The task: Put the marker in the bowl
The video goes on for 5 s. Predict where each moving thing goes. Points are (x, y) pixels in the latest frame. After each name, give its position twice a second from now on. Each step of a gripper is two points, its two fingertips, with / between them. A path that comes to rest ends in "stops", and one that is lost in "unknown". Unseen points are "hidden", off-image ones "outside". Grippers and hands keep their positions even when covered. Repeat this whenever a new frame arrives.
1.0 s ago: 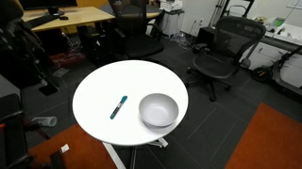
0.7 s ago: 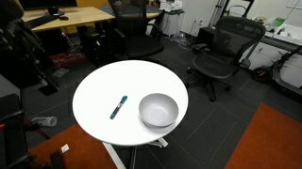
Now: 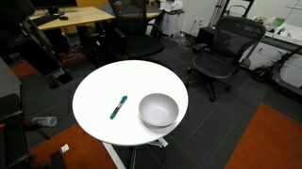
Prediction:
teal and black marker: (119, 108) (119, 108) (119, 108) (119, 108) (119, 108) (119, 108) (119, 108) (119, 108) (118, 108) (119, 106) (127, 93)
gripper: (69, 79)/(60, 62) (83, 79)/(68, 68) (95, 87)/(78, 79) (107, 93)/(89, 88) (116, 102)/(97, 98) (122, 107)/(104, 102) (127, 106)/(110, 102) (129, 107)/(112, 103) (124, 107)/(117, 105) (123, 105)/(119, 104) (131, 92)/(127, 91)

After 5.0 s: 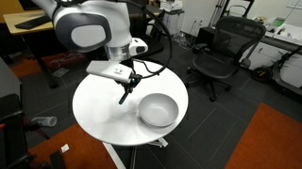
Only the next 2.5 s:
teal and black marker: (127, 93) (142, 88) (151, 92) (156, 101) (161, 113) (160, 113)
gripper: (131, 92)/(127, 91) (147, 85)/(143, 85) (155, 89)/(151, 89) (158, 96)/(154, 96) (166, 97)/(151, 97) (170, 97)/(148, 97)

